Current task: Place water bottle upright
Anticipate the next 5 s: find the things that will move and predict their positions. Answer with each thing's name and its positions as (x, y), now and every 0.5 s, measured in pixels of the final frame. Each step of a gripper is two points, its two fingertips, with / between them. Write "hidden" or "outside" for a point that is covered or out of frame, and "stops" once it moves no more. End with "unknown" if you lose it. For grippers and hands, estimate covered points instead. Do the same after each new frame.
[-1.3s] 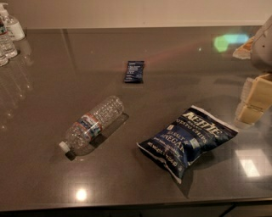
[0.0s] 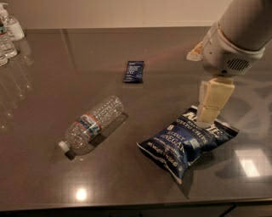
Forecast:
clear plastic water bottle: (93, 124) (93, 124) (93, 124) (93, 124) (93, 124) (93, 124) (93, 124) (92, 124) (92, 114) (93, 99) (96, 81)
robot gripper: (203, 125)/(188, 58) (177, 129)/(156, 64) (151, 134)/(123, 71) (132, 139)/(96, 81) (123, 143)/(82, 92) (119, 146)/(76, 102) (112, 143)/(81, 111) (103, 137)/(87, 117) (102, 126)/(88, 108) (103, 112)/(90, 93) (102, 98)/(95, 76)

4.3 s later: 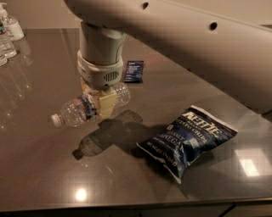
clear plastic water bottle: (92, 106) (95, 87) (100, 76) (105, 67) (110, 59) (119, 66) (123, 72) (126, 78) (126, 82) (126, 86) (124, 87)
robot gripper: (103, 117)/(88, 99) (102, 103)/(94, 82) (103, 93)/(99, 70) (103, 85)/(105, 62) (104, 77)/(111, 53) (111, 82)/(119, 61) (116, 86)/(123, 67) (119, 90)/(125, 73) (119, 95)/(125, 77) (119, 99)/(125, 81) (122, 104)/(123, 78)

